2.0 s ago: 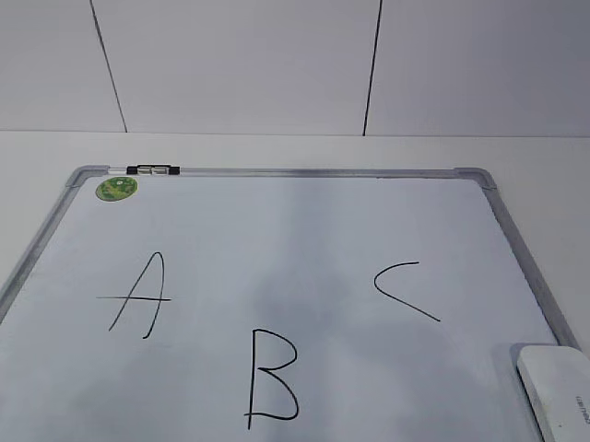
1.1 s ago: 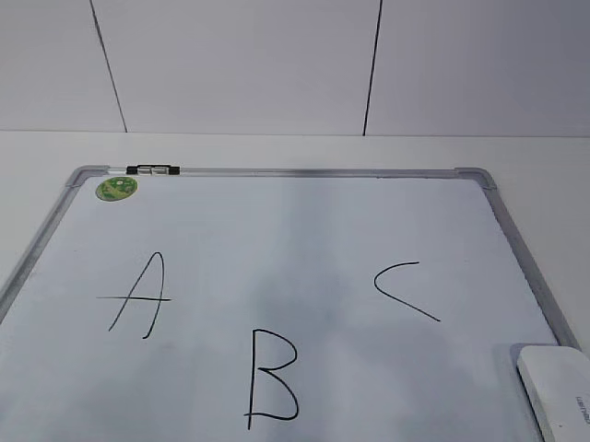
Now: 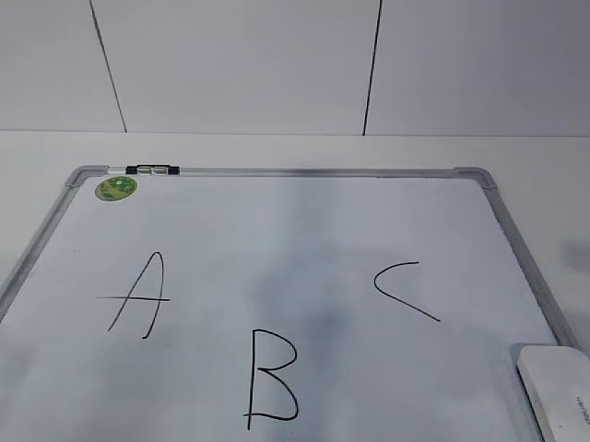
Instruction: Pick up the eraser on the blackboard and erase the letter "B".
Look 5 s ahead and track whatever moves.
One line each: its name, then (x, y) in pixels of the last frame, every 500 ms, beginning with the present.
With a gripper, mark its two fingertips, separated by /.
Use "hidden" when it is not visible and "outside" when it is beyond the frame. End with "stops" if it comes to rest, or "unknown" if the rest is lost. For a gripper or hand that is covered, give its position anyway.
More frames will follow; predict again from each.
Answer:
robot's left gripper: outside outside outside (10, 239)/(31, 242) (18, 253)/(38, 257) (27, 254)/(31, 255) stops
robot's right gripper: outside outside outside outside outside outside outside outside outside (568, 402)/outside (555, 411)/outside

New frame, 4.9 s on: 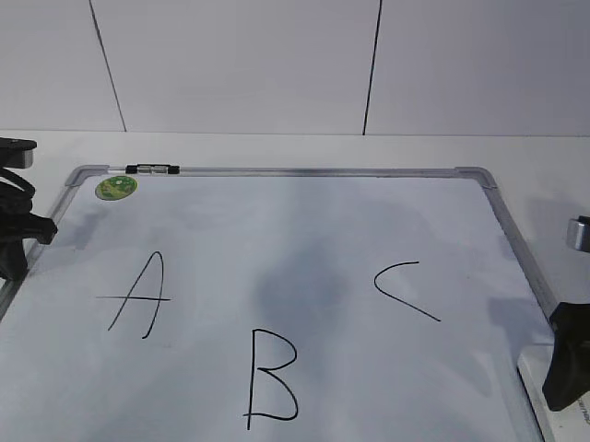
white eraser: (572, 405) (572, 405) (572, 405) (572, 405) (572, 404) (573, 405) (576, 400) (564, 367) (423, 343) (350, 350) (273, 383)
robot's right gripper: (556, 411)/outside (550, 419)/outside (539, 427)/outside (540, 424)/outside (534, 419)/outside (542, 426)/outside (545, 424)/outside (545, 378)/outside (380, 326)/(438, 311) (307, 353)/(357, 331) (236, 378)/(286, 346)

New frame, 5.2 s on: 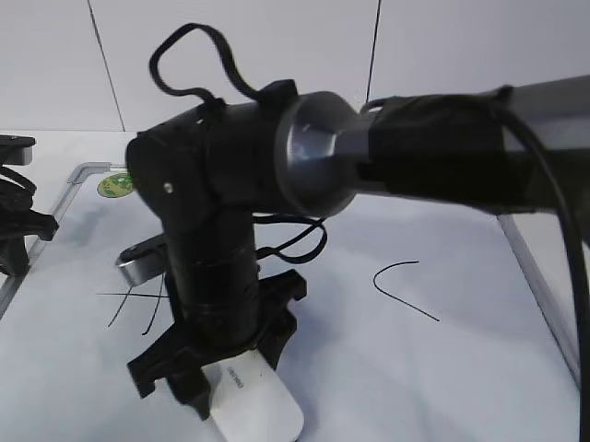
white eraser: (248, 394) (244, 404) (297, 337) (260, 375) (261, 345) (271, 297) (281, 250) (359, 181) (472, 193) (510, 258) (512, 262)
robot's right gripper: (205, 414)/(258, 374) (186, 437)/(242, 394) (265, 339)/(313, 315) (240, 363)/(290, 335) outside/(227, 405) (253, 344)/(303, 321) (240, 264)/(289, 249) (326, 174)/(372, 170) (434, 181)/(484, 181) (476, 254)/(526, 252) (474, 268)/(523, 268)

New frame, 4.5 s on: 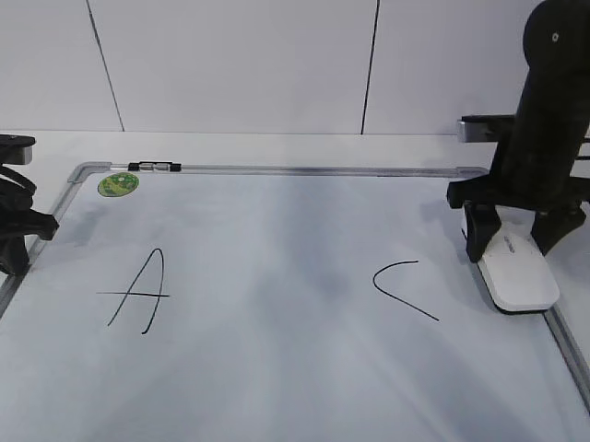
robot's left gripper: (36, 250)/(37, 251) (36, 250)/(37, 251) (36, 251)/(38, 251) (36, 251)/(38, 251) (36, 251)/(38, 251) (36, 251)/(38, 251) (36, 251)/(38, 251) (21, 241)/(44, 244) outside/(10, 237) outside outside
robot's right gripper: (477, 257)/(528, 255) (475, 268)/(524, 268) (479, 265)/(529, 266) (481, 262)/(530, 261) (479, 262)/(529, 262) (476, 262)/(531, 262) (471, 193)/(523, 194) (456, 174)/(507, 178) (485, 114)/(541, 120) outside outside

